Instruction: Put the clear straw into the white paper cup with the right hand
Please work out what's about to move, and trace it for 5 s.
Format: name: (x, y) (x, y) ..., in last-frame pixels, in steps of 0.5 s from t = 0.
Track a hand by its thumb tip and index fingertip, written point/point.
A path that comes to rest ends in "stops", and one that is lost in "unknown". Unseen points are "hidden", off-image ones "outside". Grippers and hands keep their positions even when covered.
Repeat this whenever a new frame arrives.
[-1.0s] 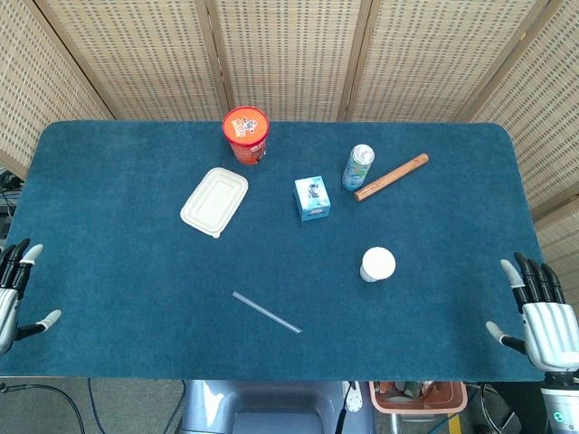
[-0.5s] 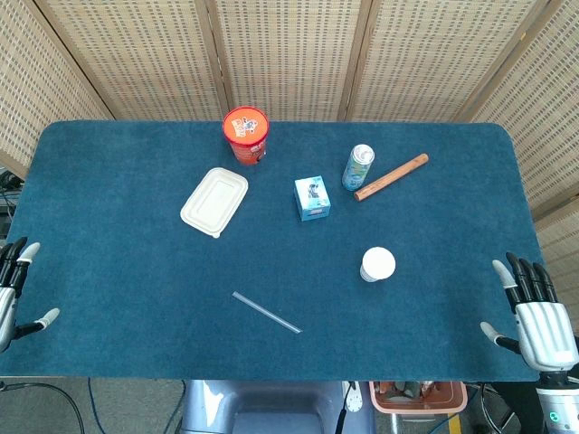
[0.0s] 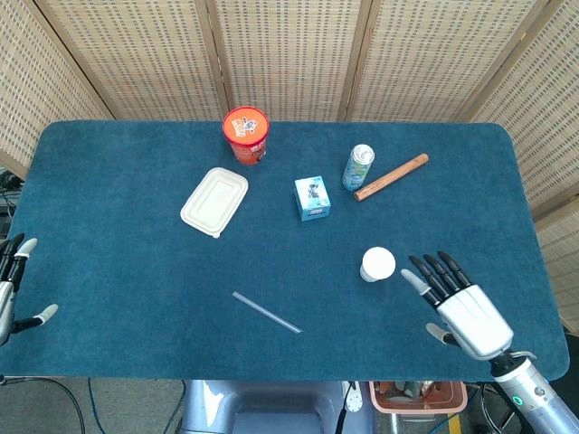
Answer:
left hand: (56, 306)/(36, 240) (56, 301)/(35, 235) (56, 299)/(36, 233) (56, 298)/(35, 232) (55, 298)/(35, 232) (55, 297)/(35, 231) (54, 297)/(33, 231) (52, 295)/(29, 229) stops
right hand: (428, 325)/(403, 270) (331, 316)/(301, 298) (293, 336)/(273, 328) (287, 342)/(271, 336) (300, 330)/(289, 323) (301, 318)/(290, 311) (302, 303)/(269, 273) (270, 316)/(238, 277) (253, 308)/(245, 297) (253, 310)/(247, 300) (254, 310)/(249, 302)

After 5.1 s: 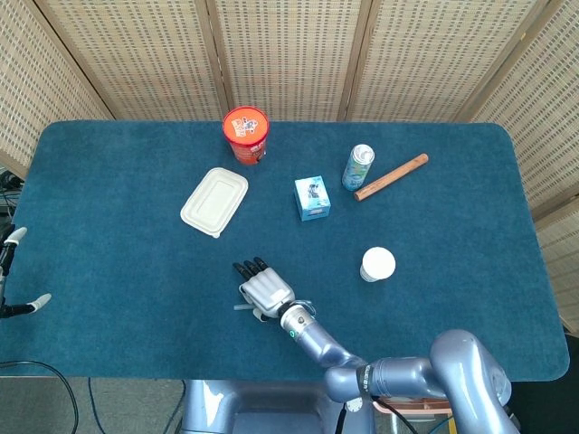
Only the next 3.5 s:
clear straw: (272, 305) (270, 296) (269, 277) (312, 231) (351, 234) (361, 244) (362, 252) (365, 260)
left hand: (50, 295)/(25, 229) (51, 296)/(28, 229) (54, 297)/(32, 231) (58, 300)/(39, 233) (61, 301)/(42, 234) (62, 301)/(44, 234) (61, 301)/(42, 234) (58, 301)/(38, 234)
right hand: (254, 310)/(249, 302) (253, 307)/(248, 300) (252, 286)/(248, 280) (296, 231)/(293, 223) (340, 226)/(338, 219) (353, 235)/(352, 228) (358, 249)/(358, 223) (366, 265)/(368, 207)

